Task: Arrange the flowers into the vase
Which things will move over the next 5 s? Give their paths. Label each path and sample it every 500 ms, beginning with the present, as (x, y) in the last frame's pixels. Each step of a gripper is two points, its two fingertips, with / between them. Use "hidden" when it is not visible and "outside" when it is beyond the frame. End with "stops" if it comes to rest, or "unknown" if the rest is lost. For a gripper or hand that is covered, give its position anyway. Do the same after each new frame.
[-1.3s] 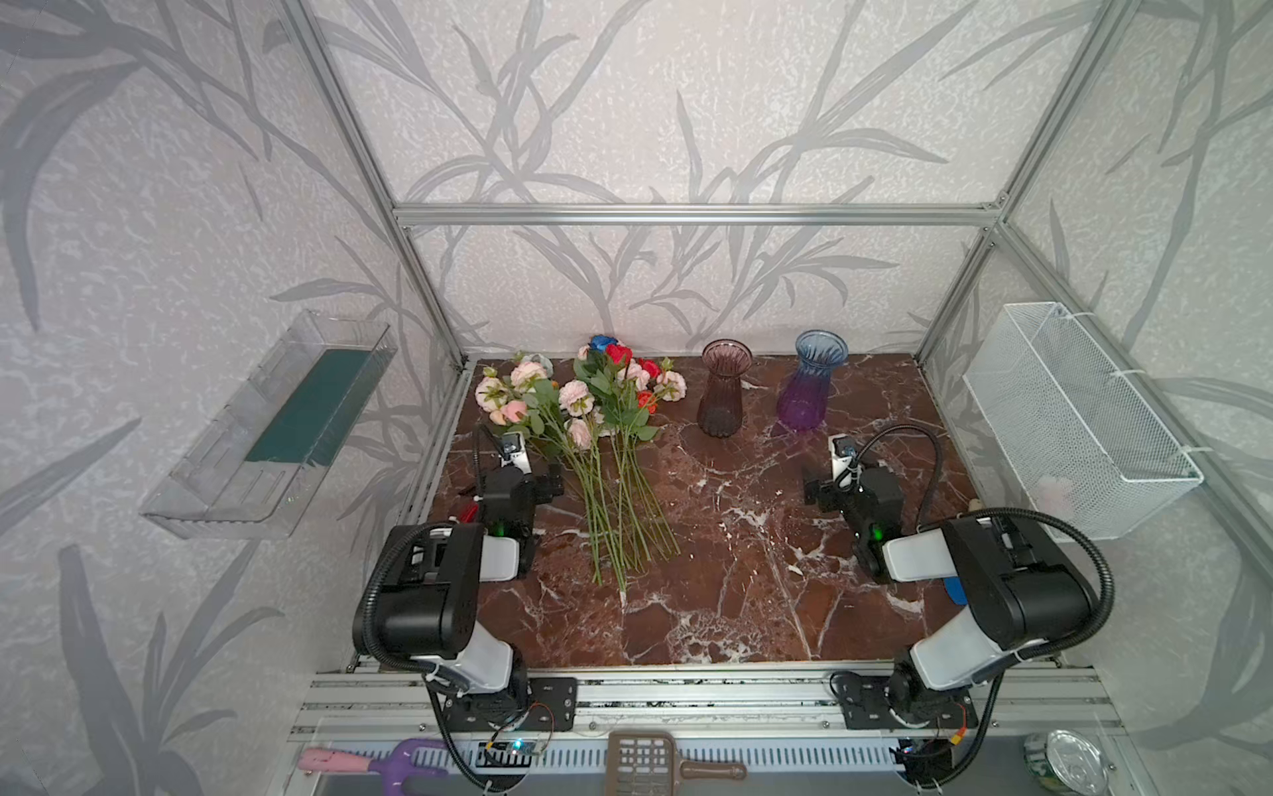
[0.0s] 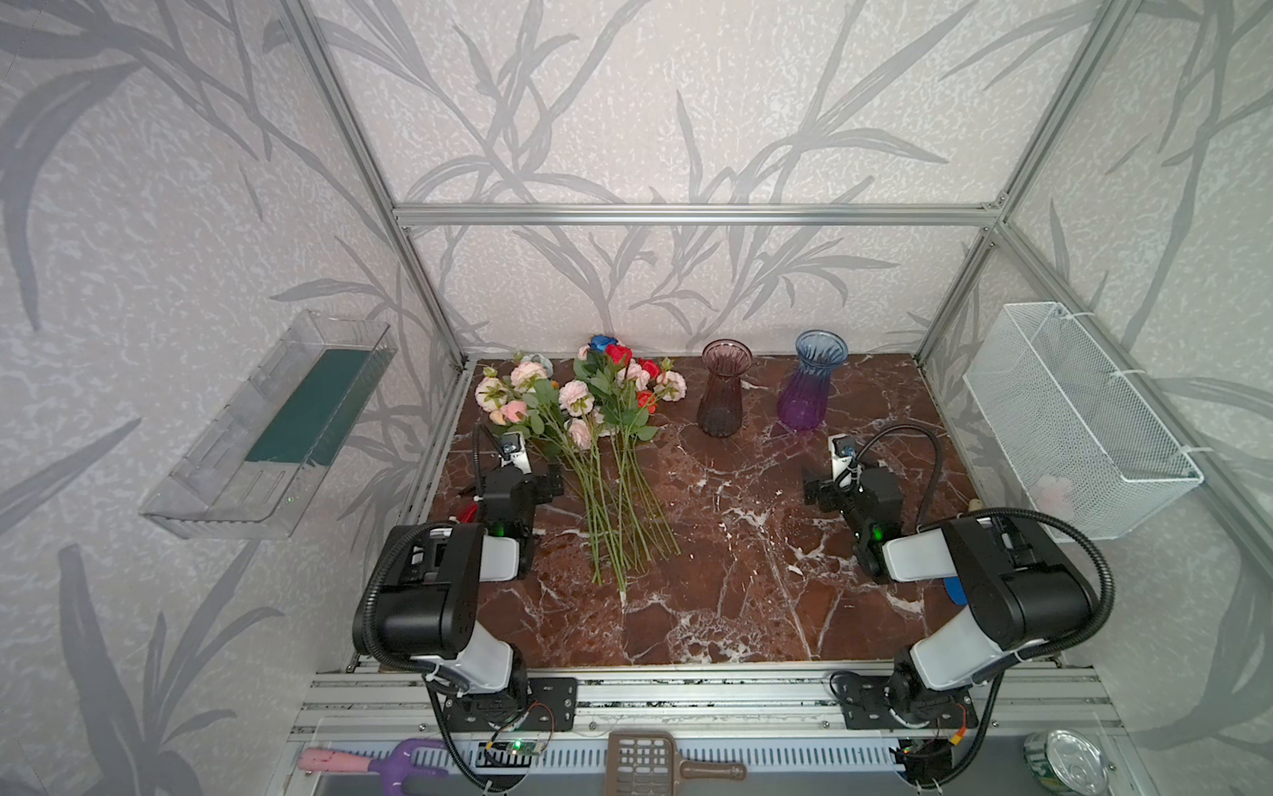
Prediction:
robot's left gripper: (505, 463)/(552, 458) (505, 463)/(552, 458) (505, 463)/(552, 458) (505, 463)/(552, 458) (505, 463)/(552, 458) (494, 455)/(544, 449) (445, 400)/(497, 371) (518, 382)/(545, 359) (589, 401)/(611, 383) stops
robot's right gripper: (805, 466)/(850, 456) (805, 466)/(850, 456) (805, 466)/(850, 456) (805, 466)/(850, 456) (815, 466)/(859, 459) (813, 453)/(860, 445) (832, 407)/(876, 416) (833, 370)/(858, 379) (828, 347)/(852, 357) stops

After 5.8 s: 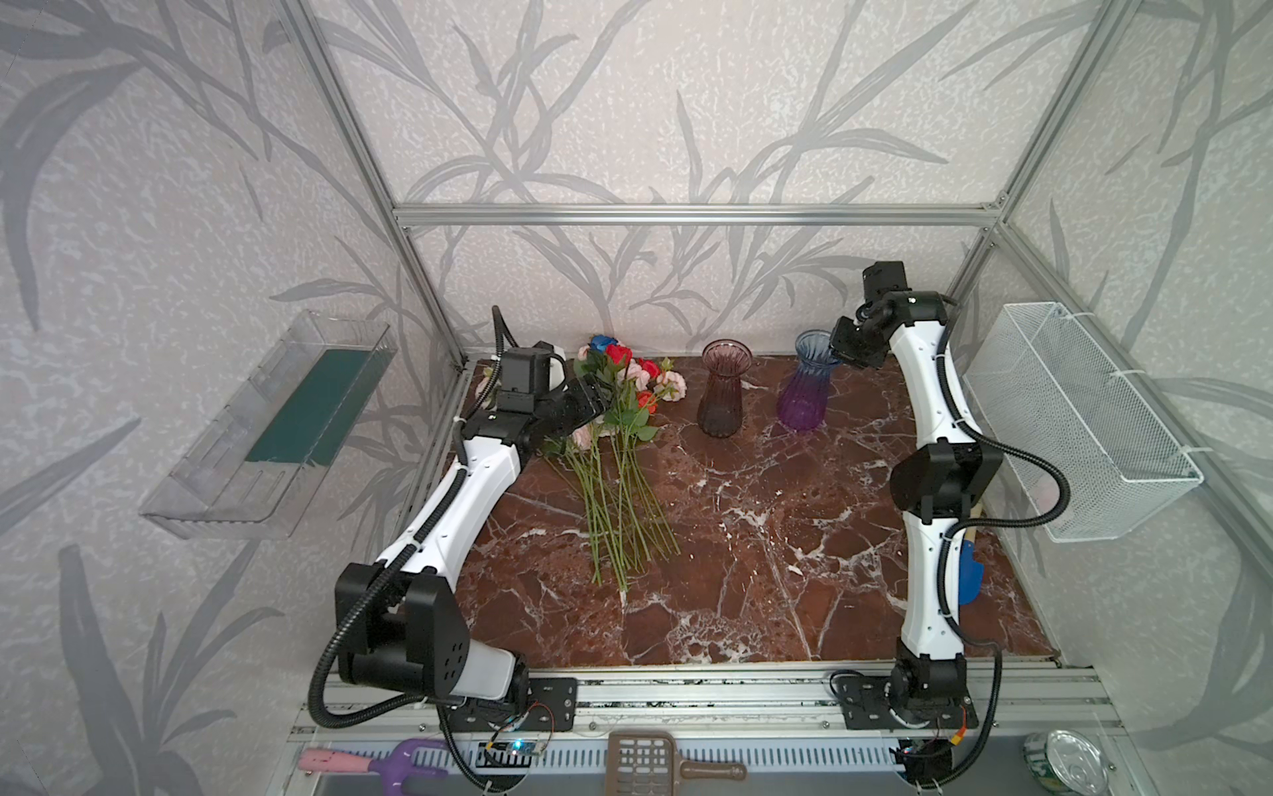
blue and purple glass vase: (810, 382) (805, 381) (804, 386) (775, 428) (747, 471) (735, 486) stops
robot's left gripper: (591, 407)/(615, 391) (585, 403)/(609, 386) (581, 397)/(605, 380) (580, 398)/(604, 381) (580, 398)/(604, 381) (580, 400)/(604, 384) (569, 419)/(586, 409) (561, 451)/(579, 438) stops
robot's right gripper: (831, 354)/(839, 357) (830, 353)/(833, 355) (826, 362)/(829, 364) (822, 396)/(825, 398) (761, 461)/(764, 462) (758, 448)/(771, 451) (783, 432)/(795, 432) stops

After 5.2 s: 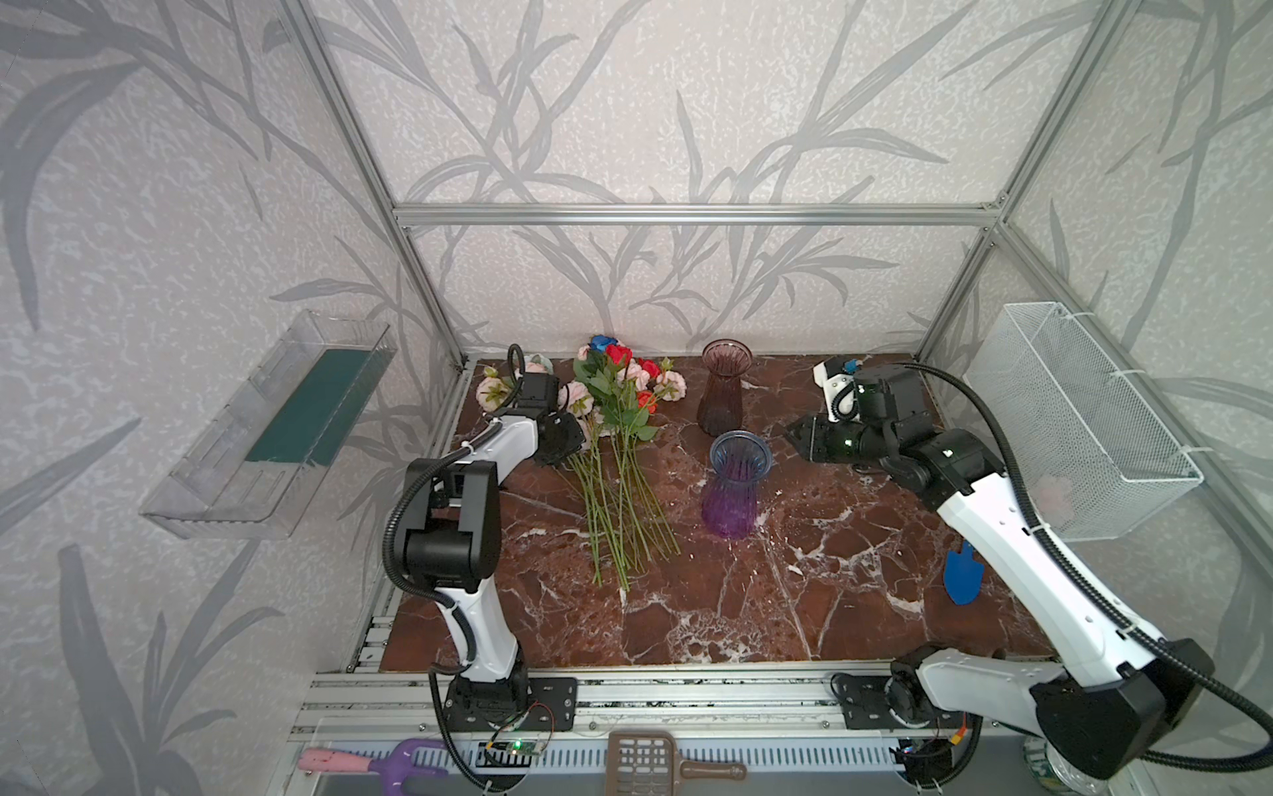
leafy peach-pink peony stem: (541, 426) (540, 425) (540, 424) (535, 413) (525, 394) (515, 376) (561, 344) (606, 311) (635, 288) (674, 248) (769, 201)
robot's left gripper: (570, 449)/(578, 444) (559, 439)/(570, 433) (564, 454)/(576, 447) (567, 449)/(576, 443) (573, 448)/(574, 447) (560, 403)/(561, 403) (614, 362)/(615, 362) (661, 382)/(662, 382) (661, 381)/(662, 382) (575, 366)/(613, 366) (528, 395)/(555, 373)
robot's right gripper: (784, 431)/(793, 432) (785, 431)/(795, 432) (784, 431)/(793, 431) (784, 432)/(792, 433) (785, 432)/(794, 433) (786, 428)/(794, 429) (743, 408)/(753, 405) (658, 427)/(670, 418) (647, 424)/(647, 424) (673, 394)/(674, 394) (768, 338)/(769, 338)

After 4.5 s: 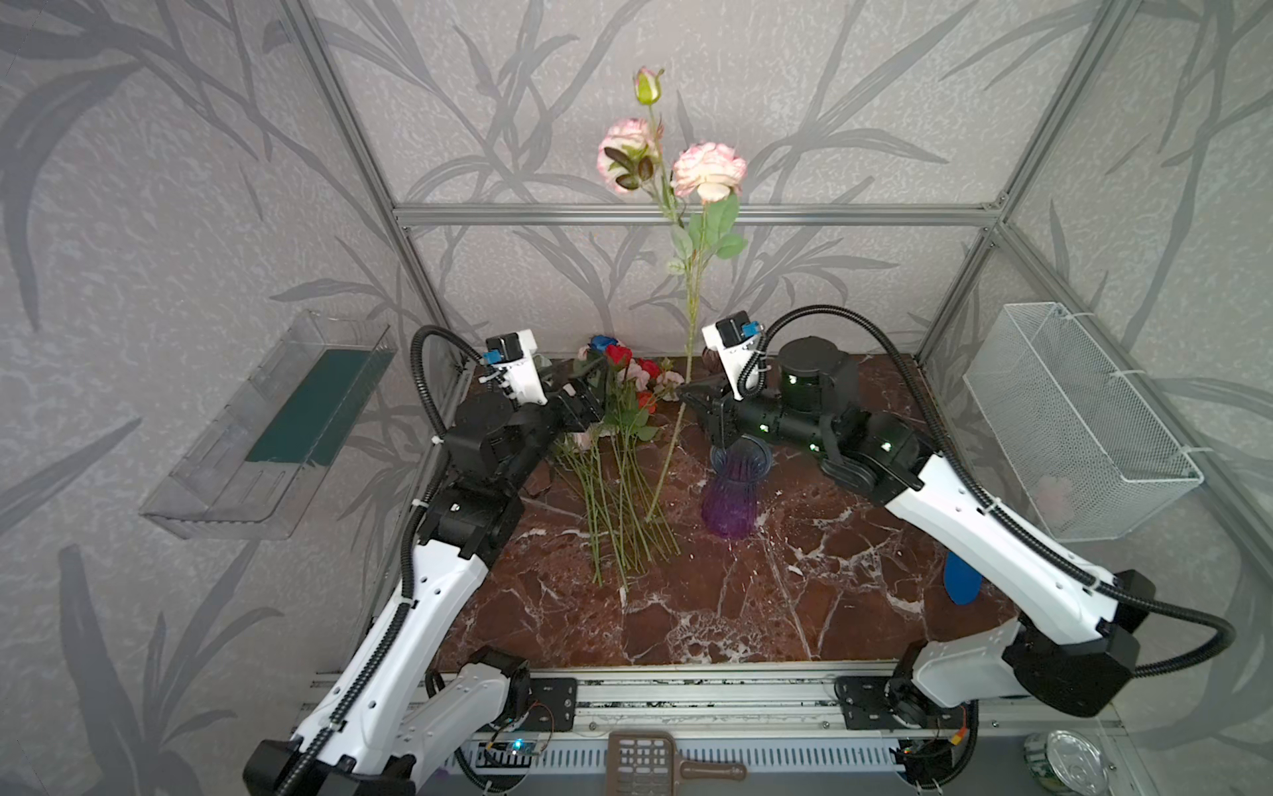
leafy peach-pink peony stem: (682, 239) (776, 199) (834, 182) (822, 229) (799, 287) (803, 310) (806, 333) (804, 340) stops
robot's left gripper: (564, 365)/(603, 362) (528, 395)/(555, 373) (536, 397)/(561, 375) (543, 399)/(566, 378) (549, 403)/(572, 382) (552, 405)/(574, 384) (555, 407)/(576, 387) (559, 411)/(580, 391) (584, 415)/(600, 405) (594, 446)/(608, 441) (600, 453)/(603, 452)
robot's right gripper: (679, 389)/(680, 389) (770, 340)/(770, 340) (801, 336)/(801, 335) (783, 377)/(784, 377) (752, 416)/(753, 416) (747, 431)/(751, 430) (745, 436)/(758, 434) (755, 447)/(774, 443) (795, 461)/(806, 458) stops

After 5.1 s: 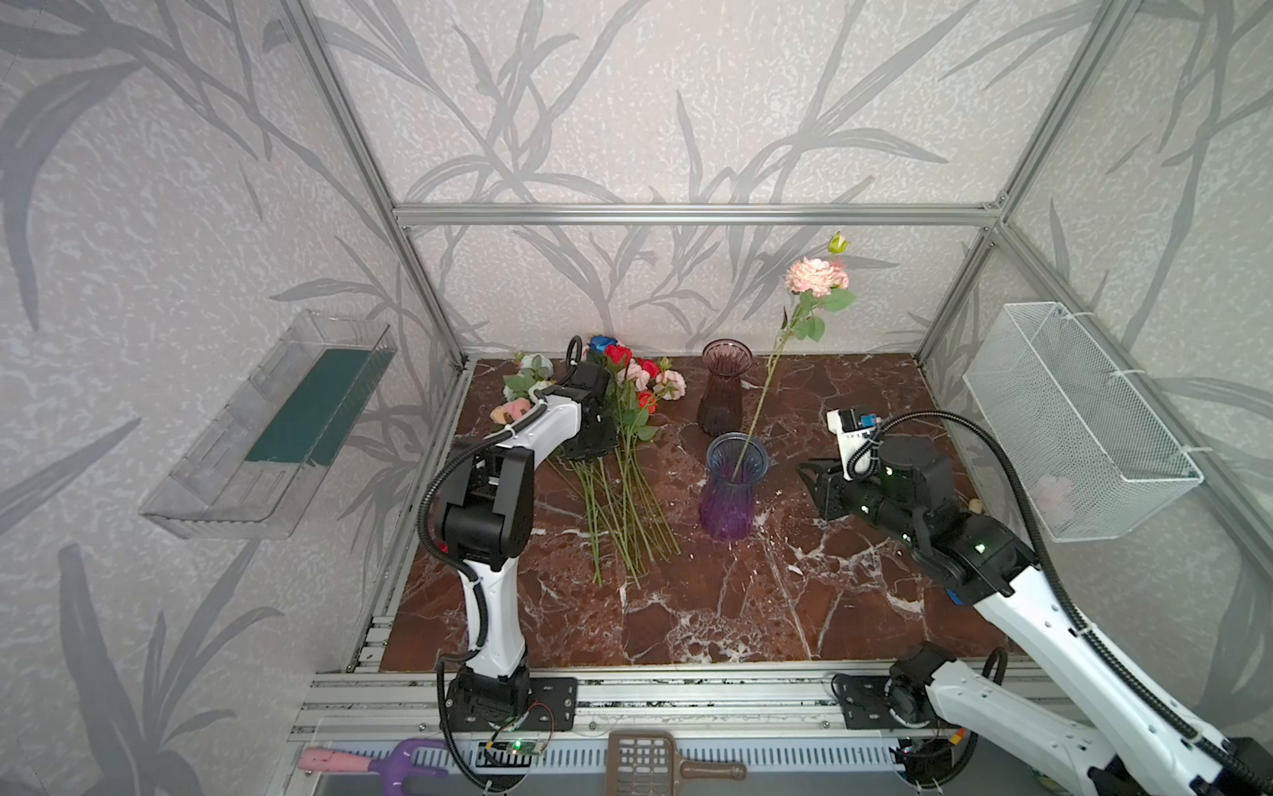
light pink peony stem: (595, 442) (593, 428) (579, 376) (615, 320) (631, 310) (640, 307) (697, 264) (741, 253) (741, 318) (735, 355) (739, 360)
robot's left gripper: (601, 452)/(603, 452) (597, 428)/(599, 428) (591, 394)/(592, 394) (636, 369)/(637, 370) (653, 372)/(653, 373) (651, 370)/(657, 374) (572, 366)/(601, 363) (535, 392)/(559, 372) (539, 392)/(562, 373) (543, 394)/(564, 374) (549, 398)/(569, 379)
robot's right gripper: (796, 466)/(806, 463) (796, 463)/(806, 460) (792, 448)/(802, 445) (720, 442)/(735, 430) (653, 429)/(667, 419) (650, 407)/(651, 407) (698, 383)/(698, 383) (743, 341)/(744, 341) (736, 410)/(737, 409) (737, 417)/(744, 415) (755, 413)/(762, 411)

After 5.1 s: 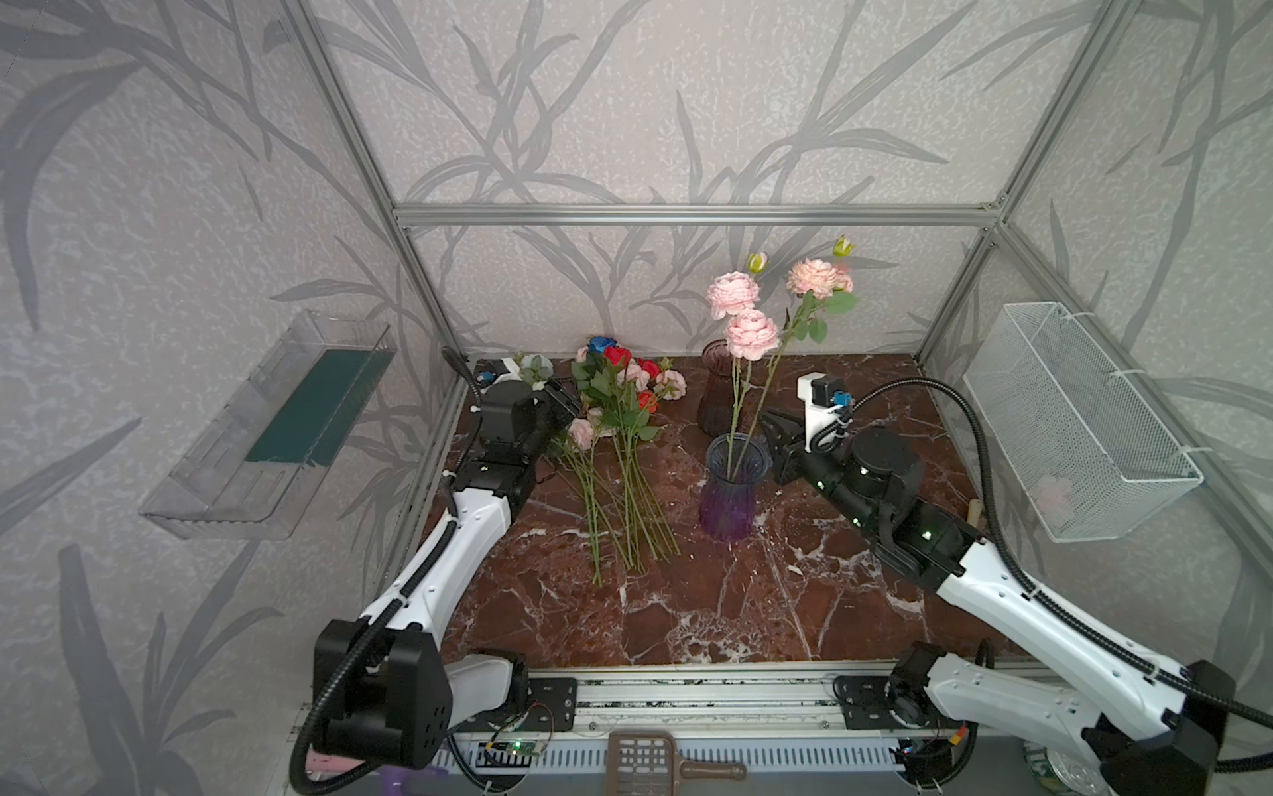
single pink rose: (553, 452) (553, 452) (553, 452) (553, 451) (552, 445) (543, 407) (557, 373) (617, 352) (642, 343) (648, 343) (652, 340)
robot's left gripper: (554, 399)/(573, 381) (570, 426)/(582, 414) (570, 461)/(577, 452) (568, 461)/(573, 455) (568, 451)/(568, 451) (549, 405)/(549, 405) (567, 370)/(567, 370) (646, 378)/(646, 378) (657, 381)/(657, 381) (655, 378)/(664, 385) (567, 369)/(594, 369)
robot's right gripper: (760, 413)/(767, 411) (776, 431)/(783, 429) (777, 436)/(784, 434) (779, 436)/(786, 434) (786, 434)/(793, 432) (785, 434)/(792, 432) (780, 429)/(788, 426) (713, 427)/(726, 417) (662, 425)/(674, 414) (658, 415)/(658, 414) (685, 399)/(686, 399)

